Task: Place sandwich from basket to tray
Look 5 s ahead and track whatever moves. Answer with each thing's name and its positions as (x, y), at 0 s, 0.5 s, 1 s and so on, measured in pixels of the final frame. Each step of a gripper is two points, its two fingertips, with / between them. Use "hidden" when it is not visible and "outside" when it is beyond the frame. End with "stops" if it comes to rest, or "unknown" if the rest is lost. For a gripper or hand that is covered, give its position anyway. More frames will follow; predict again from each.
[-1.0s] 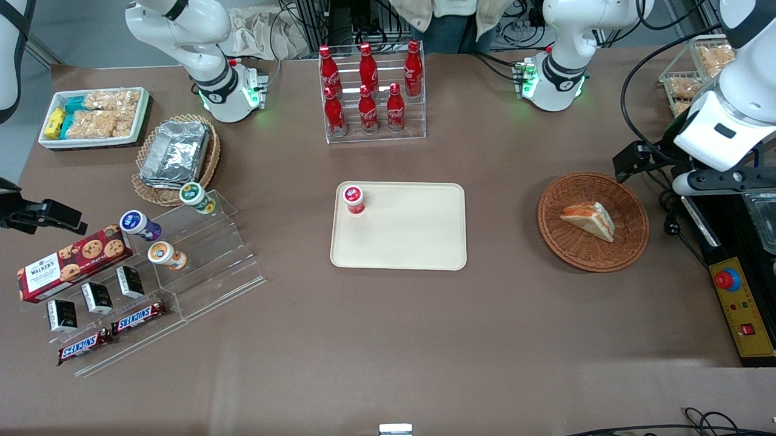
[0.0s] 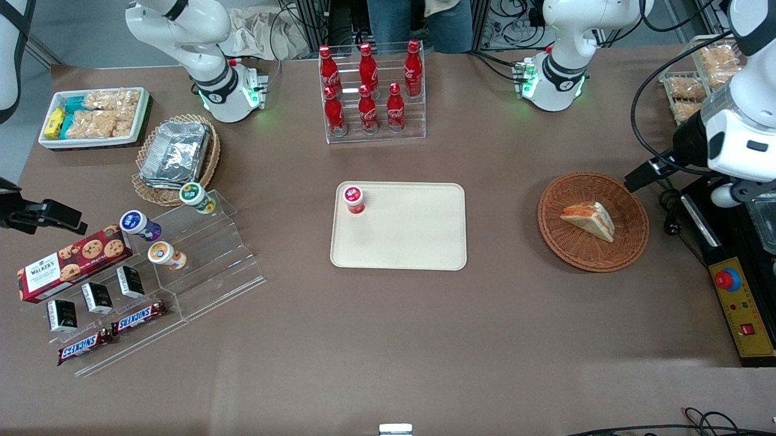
triangular wrapped sandwich: (590, 219) (590, 219) (590, 219) (590, 219) (590, 219) (592, 220) (593, 220) (593, 217) (579, 208) (517, 216) (455, 224)
gripper: (630, 189)/(669, 168) (652, 186)/(681, 152) (643, 193)/(669, 157) (609, 216)/(629, 184) (598, 218)/(614, 188) (593, 221)/(608, 193) (588, 224)/(599, 203) (601, 220)/(608, 210) (571, 199)/(578, 195) (484, 195)/(492, 195) (451, 203)/(459, 203)

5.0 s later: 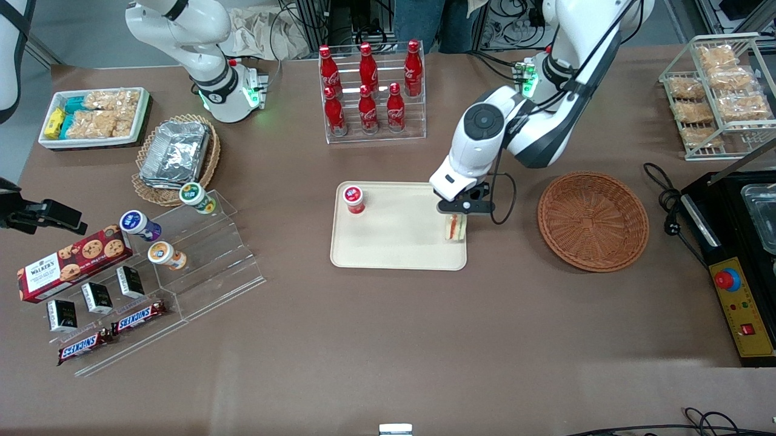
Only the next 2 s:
gripper: (451, 203)/(459, 203) (450, 213)/(457, 213) (444, 215)/(460, 216) (449, 213)/(484, 210) (481, 212)/(523, 208)

